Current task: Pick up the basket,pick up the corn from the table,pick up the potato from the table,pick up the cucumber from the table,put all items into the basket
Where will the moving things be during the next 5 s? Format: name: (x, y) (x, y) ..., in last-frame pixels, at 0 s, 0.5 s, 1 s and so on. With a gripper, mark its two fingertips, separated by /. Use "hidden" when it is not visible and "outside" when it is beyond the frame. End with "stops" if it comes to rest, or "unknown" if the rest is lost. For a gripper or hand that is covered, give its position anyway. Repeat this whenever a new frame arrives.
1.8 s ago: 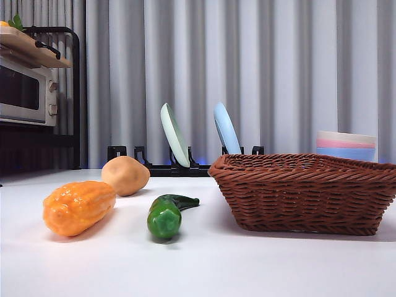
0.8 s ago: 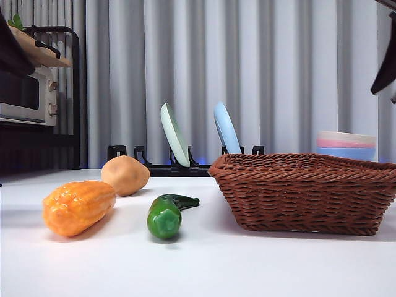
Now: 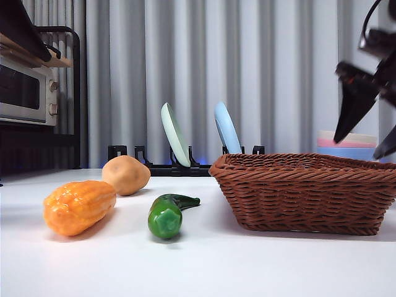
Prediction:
brown wicker basket: (306, 193) (311, 191) (319, 135) (322, 108) (304, 127) (273, 143) (214, 121) (224, 124) (235, 123) (258, 113) (278, 105)
tan potato: (125, 176) (125, 176) (125, 176) (124, 176) (123, 93) (136, 22) (197, 79) (220, 96) (244, 103) (266, 101) (284, 94)
orange corn cob: (79, 207) (79, 207) (79, 207) (79, 207) (80, 207) (81, 207) (80, 207) (80, 207) (80, 207) (78, 208) (68, 182)
left gripper: (45, 61)/(50, 58) (22, 98)/(57, 77) (73, 113)/(114, 98) (102, 169)/(142, 168) (102, 99)/(147, 98) (113, 28)/(162, 26) (175, 85)/(223, 91) (154, 51)/(209, 49) (66, 75)/(129, 67) (26, 167)/(93, 164) (32, 187)/(98, 190)
right gripper: (335, 142)/(374, 157) (337, 159)/(352, 161) (348, 100)/(358, 100) (358, 68)/(368, 68) (335, 88)/(345, 87) (298, 108)/(308, 106) (248, 94)/(259, 92) (259, 93)/(270, 91) (270, 91)/(281, 90) (290, 86)/(300, 85) (309, 80)/(319, 78)

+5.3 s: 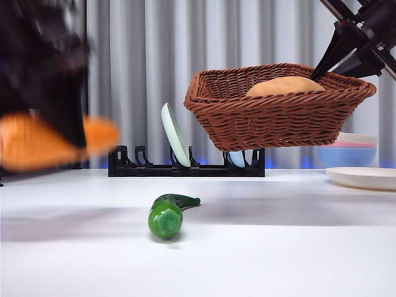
brown wicker basket: (278, 106) (236, 106) (225, 107) (228, 110) (241, 99) (273, 91) (282, 90) (282, 90) (282, 92) (281, 91) (282, 94)
tan potato: (285, 95) (248, 87) (238, 86) (239, 91) (249, 88) (278, 84) (286, 82) stops
orange corn cob: (54, 140) (134, 26) (179, 64) (189, 90) (203, 88) (237, 83) (245, 82) (246, 83) (245, 83) (243, 80) (243, 83)
green pepper-shaped cucumber: (169, 214) (169, 214) (169, 214) (169, 214) (169, 214) (169, 214) (169, 214) (168, 214) (166, 213) (164, 213) (138, 170)
left gripper: (25, 139)/(83, 147) (116, 25)/(159, 27) (158, 67)/(202, 70) (170, 82)/(216, 74) outside (50, 55)/(121, 55) (130, 168)/(194, 159) (131, 208)/(183, 206) (148, 207)/(171, 208) (139, 213)/(170, 215) (120, 170)/(144, 174)
right gripper: (310, 80)/(320, 79) (272, 74)/(283, 74) (262, 71)/(273, 72) (265, 73)/(276, 73) (276, 72)/(287, 71) (306, 69)/(317, 67) (313, 68)/(324, 66) stops

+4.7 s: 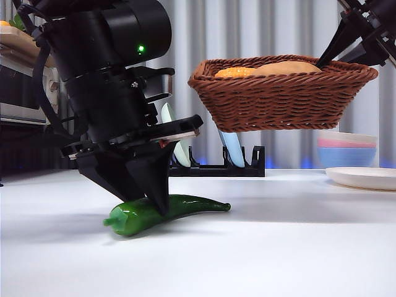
brown wicker basket: (282, 93) (282, 95) (267, 96) (226, 95) (207, 96) (217, 114) (226, 174) (227, 192) stops
tan potato: (285, 80) (285, 82) (271, 79) (234, 73) (217, 73) (225, 95) (235, 158) (236, 176) stops
orange corn cob: (244, 81) (242, 84) (226, 82) (181, 77) (160, 77) (176, 101) (193, 164) (193, 178) stops
green pepper-shaped cucumber: (162, 212) (123, 144) hidden hidden hidden (158, 101) (172, 157) (175, 174) stops
left gripper: (142, 212)/(164, 215) (107, 144)/(132, 148) outside outside (153, 73)/(176, 72) (145, 41)/(190, 31) outside outside (52, 1)/(90, 4) (24, 7)/(45, 7) (0, 12)/(5, 10)
right gripper: (315, 67)/(325, 67) (314, 68)/(325, 68) (300, 66)/(311, 66) (264, 59)/(275, 60) (246, 57)/(258, 59) (253, 77)/(264, 77) (266, 142)/(277, 142) (261, 148)/(292, 162) (280, 55)/(321, 81) (299, 26)/(330, 46) (323, 0)/(342, 18)

